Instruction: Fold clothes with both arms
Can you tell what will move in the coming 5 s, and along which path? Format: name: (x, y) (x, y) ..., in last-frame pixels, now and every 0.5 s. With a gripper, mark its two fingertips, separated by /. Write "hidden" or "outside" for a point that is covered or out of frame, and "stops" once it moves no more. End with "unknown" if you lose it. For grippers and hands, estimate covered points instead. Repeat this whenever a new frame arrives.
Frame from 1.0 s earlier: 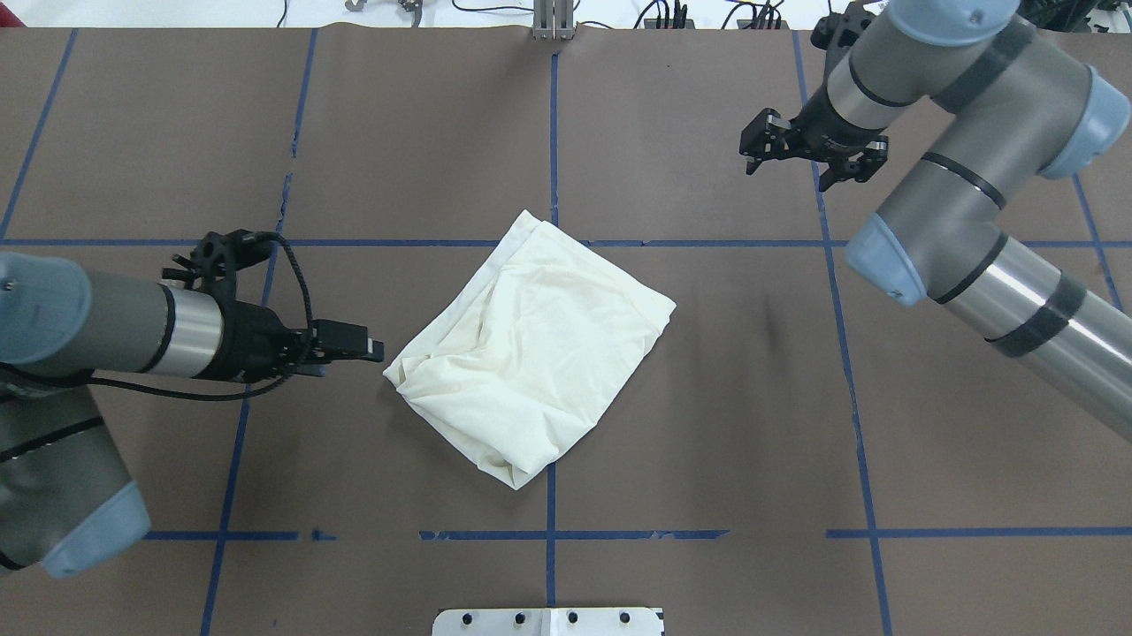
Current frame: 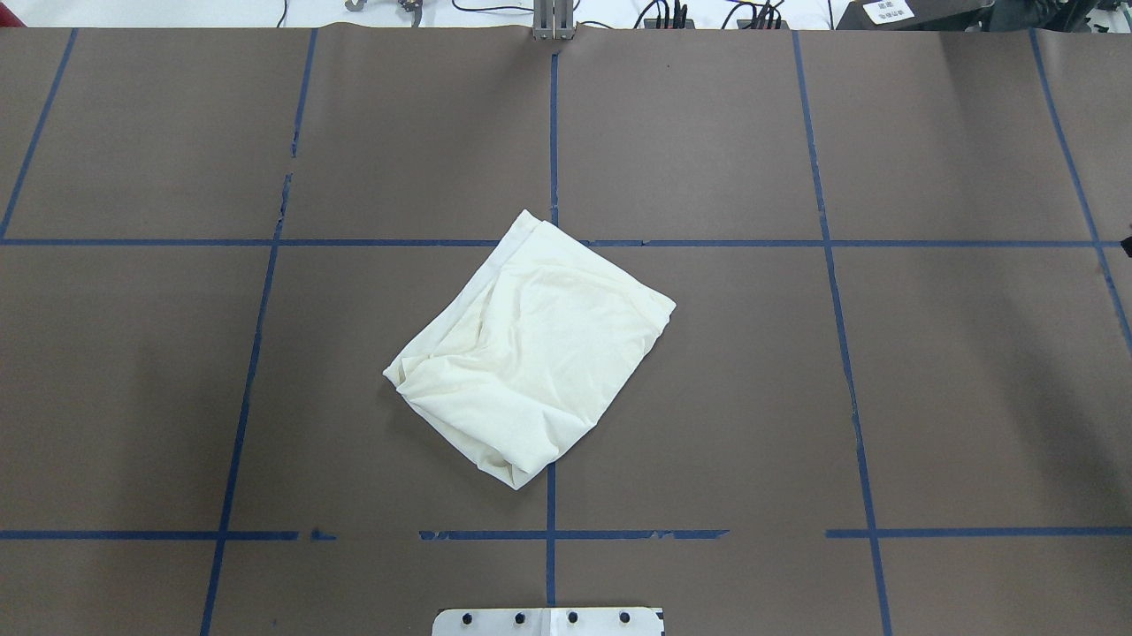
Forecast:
robot's right gripper: (1130, 252)/outside outside outside outside outside outside outside outside outside outside outside

